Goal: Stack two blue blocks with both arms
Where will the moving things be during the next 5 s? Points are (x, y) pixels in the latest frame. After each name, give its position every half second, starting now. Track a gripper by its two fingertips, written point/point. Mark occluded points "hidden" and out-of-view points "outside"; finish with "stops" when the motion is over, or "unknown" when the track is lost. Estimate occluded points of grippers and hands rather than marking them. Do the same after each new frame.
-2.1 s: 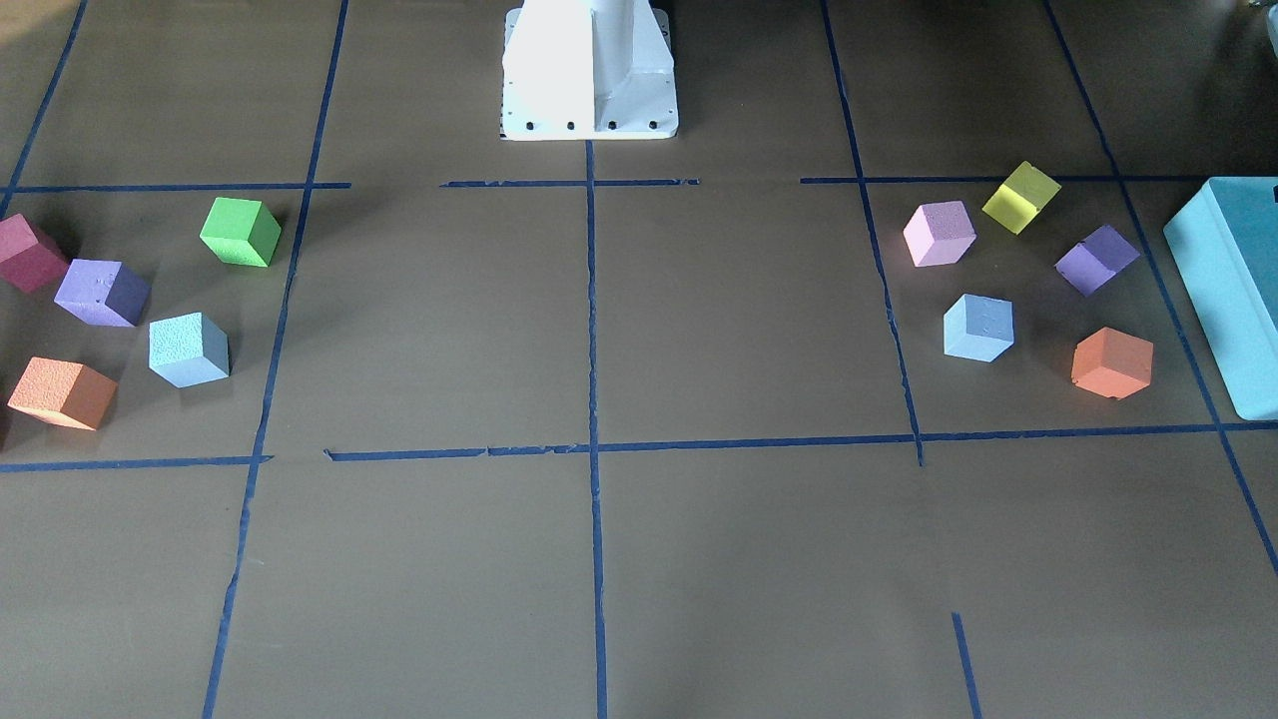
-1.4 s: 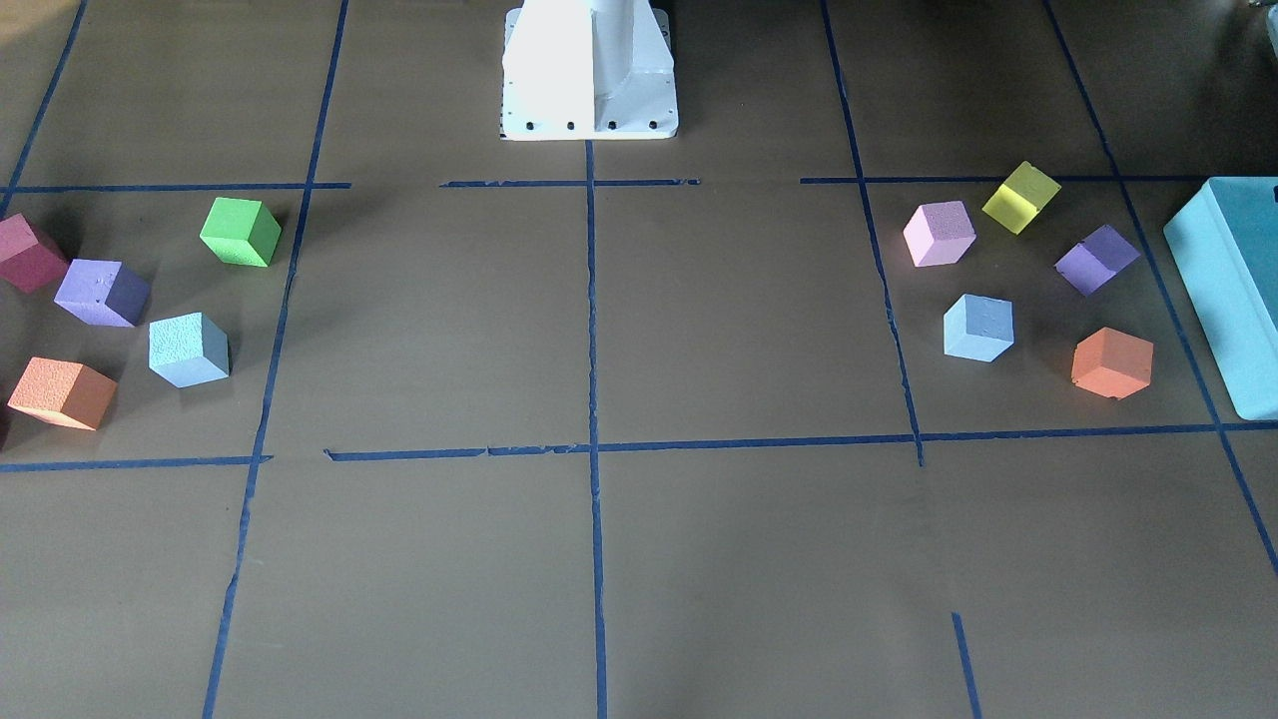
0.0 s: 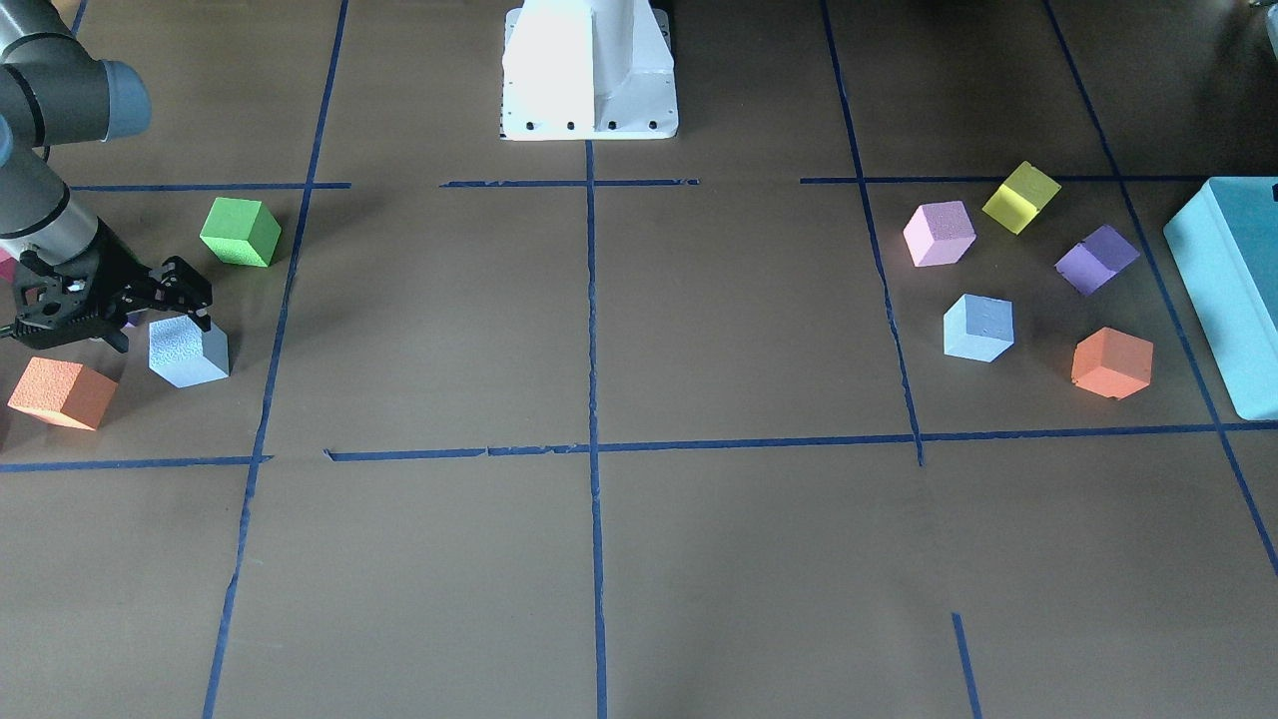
light blue block: (188, 350) (188, 350) (203, 351) (459, 371) (520, 365) (571, 359) (599, 355) stops
robot's left gripper: outside outside outside outside outside outside outside outside outside (1243, 251)/(1165, 233) (1094, 296)/(1022, 281)
robot's right gripper: (207, 331)/(131, 350) (224, 353)/(154, 370) (250, 360)/(205, 371) (478, 383)/(432, 386) (610, 372)/(566, 370) (640, 365)/(571, 365) (612, 372)/(532, 375) (281, 387)/(180, 408) outside outside outside

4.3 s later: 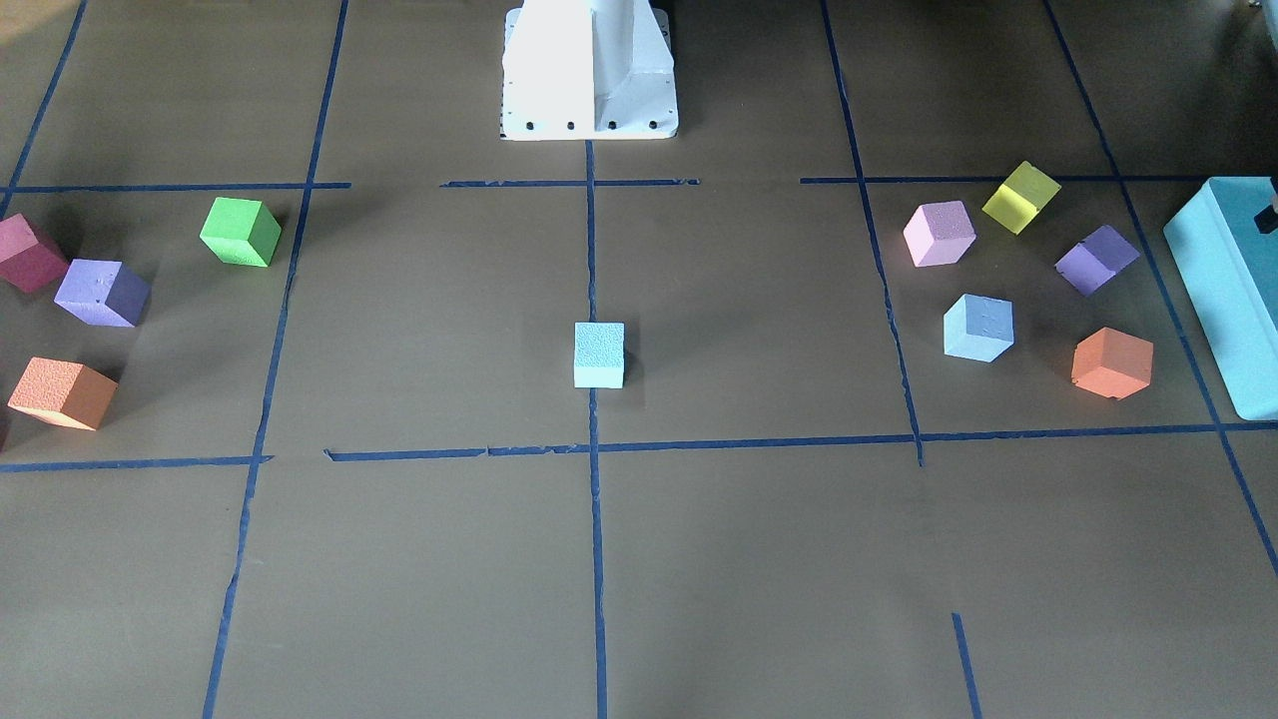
light blue block: (978, 328) (978, 328) (978, 328) (978, 328) (978, 328) (950, 326) (832, 323) (684, 320) (637, 322) (617, 326) (597, 330)
robot's left gripper: outside/(1232, 230) (1149, 273)/(1074, 255) (1053, 324)/(985, 310) (1017, 333)/(951, 320) (1007, 346)/(944, 336) (975, 347)/(933, 339) (855, 333)/(807, 327) (665, 336)/(616, 336) (629, 336)/(582, 335) stops

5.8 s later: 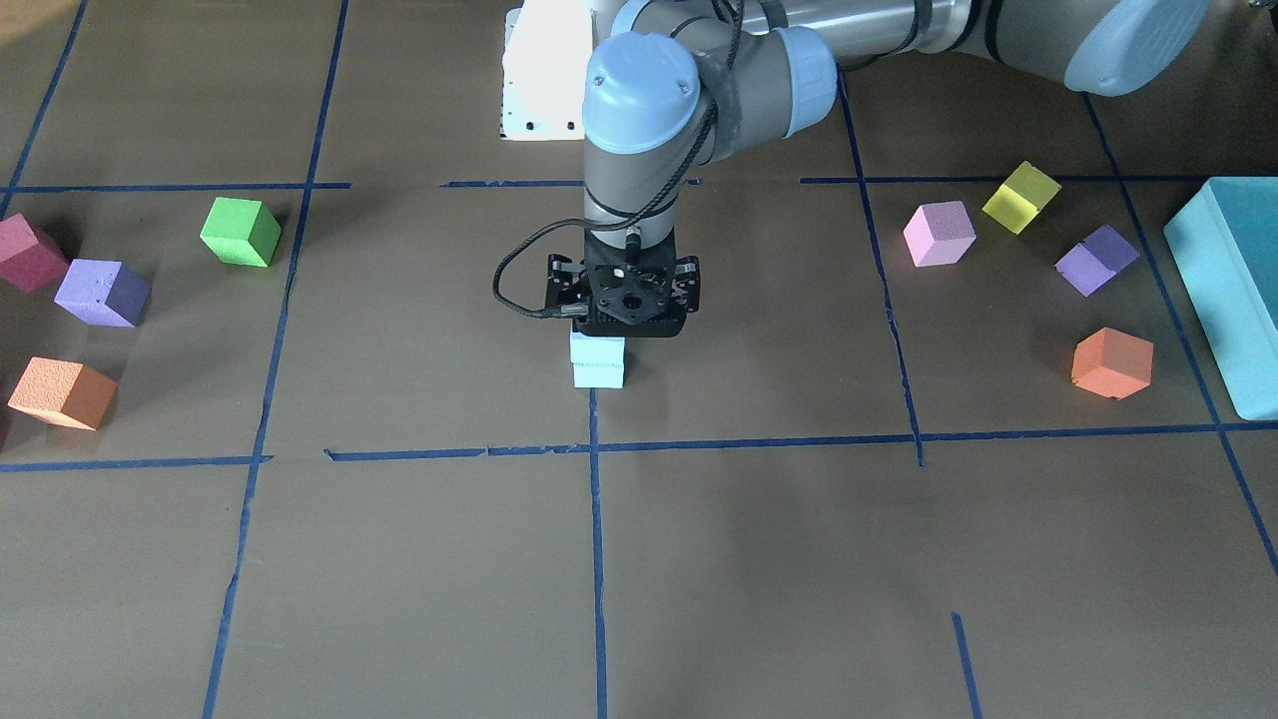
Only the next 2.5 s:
robot's left gripper: (661, 327)/(581, 325) (948, 315)/(863, 296) outside/(1233, 283) outside outside outside

